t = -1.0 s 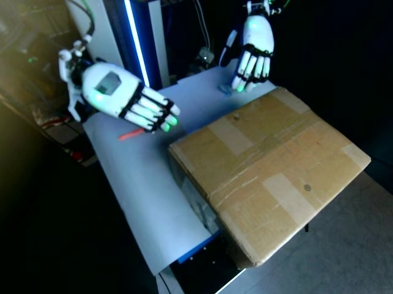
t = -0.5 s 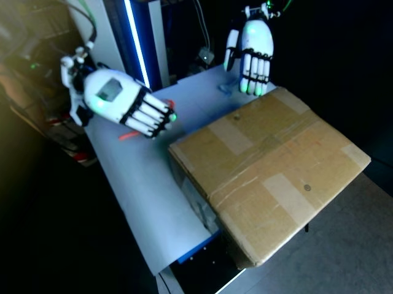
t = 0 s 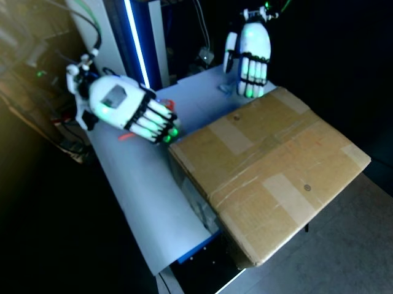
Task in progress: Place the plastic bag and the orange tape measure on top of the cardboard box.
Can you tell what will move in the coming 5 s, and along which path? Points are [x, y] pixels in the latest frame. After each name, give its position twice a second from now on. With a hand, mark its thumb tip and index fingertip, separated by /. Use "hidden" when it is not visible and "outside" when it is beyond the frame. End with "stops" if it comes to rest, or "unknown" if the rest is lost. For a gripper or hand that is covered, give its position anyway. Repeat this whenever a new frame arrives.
orange tape measure: [158, 115] [159, 115] [159, 115] [164, 117] [165, 117] [168, 110] [176, 96] [178, 86] [175, 82] [187, 89] [204, 99]
small white plastic bag: [231, 89] [231, 90] [231, 91] [234, 90] [238, 85] [251, 74] [266, 56] [278, 41] [281, 43] [285, 56] [291, 72]
white paper sheet: [228, 100] [229, 100] [230, 99] [229, 99] [231, 96] stops
left robot hand: [154, 102]/[176, 123] [157, 106]/[180, 127] [160, 110]/[184, 131] [164, 112]/[181, 127] [166, 111]/[181, 125] [170, 101]/[184, 117] [179, 82]/[193, 101] [183, 68]/[197, 89] [181, 63]/[201, 86] [197, 71]/[222, 95] [218, 82]/[247, 107]
right robot hand: [225, 72]/[241, 94] [225, 77]/[240, 98] [225, 81]/[239, 103] [230, 83]/[239, 98] [234, 79]/[245, 91] [244, 68]/[256, 79] [257, 50]/[266, 62] [270, 36]/[281, 41] [274, 36]/[286, 39] [278, 49]/[292, 55] [284, 65]/[300, 73]

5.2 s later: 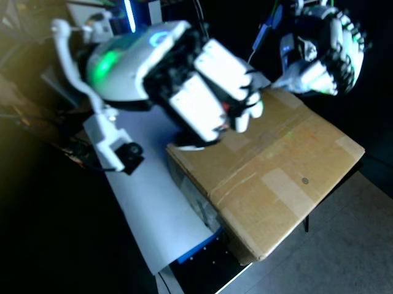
orange tape measure: [211, 103] [231, 112] [241, 122] [241, 137] hidden hidden [249, 121] stops
small white plastic bag: [293, 78] [295, 102] [296, 110] [294, 113] [304, 138] stops
left robot hand: [227, 87]/[257, 112] [244, 96]/[272, 119] [252, 108]/[276, 129] [252, 116]/[270, 138] [259, 120]/[284, 151] [254, 108]/[292, 123] [214, 72]/[253, 78] [182, 89]/[192, 99] [151, 92]/[134, 95] [149, 58]/[140, 46] [155, 44]/[132, 33]
right robot hand: [286, 71]/[303, 80] [284, 91]/[301, 108] [284, 102]/[291, 121] [281, 103]/[287, 124] [274, 105]/[308, 130] [276, 83]/[323, 110] [283, 67]/[349, 48] [290, 44]/[342, 45] [306, 13]/[369, 30] [307, 2]/[372, 13] outside

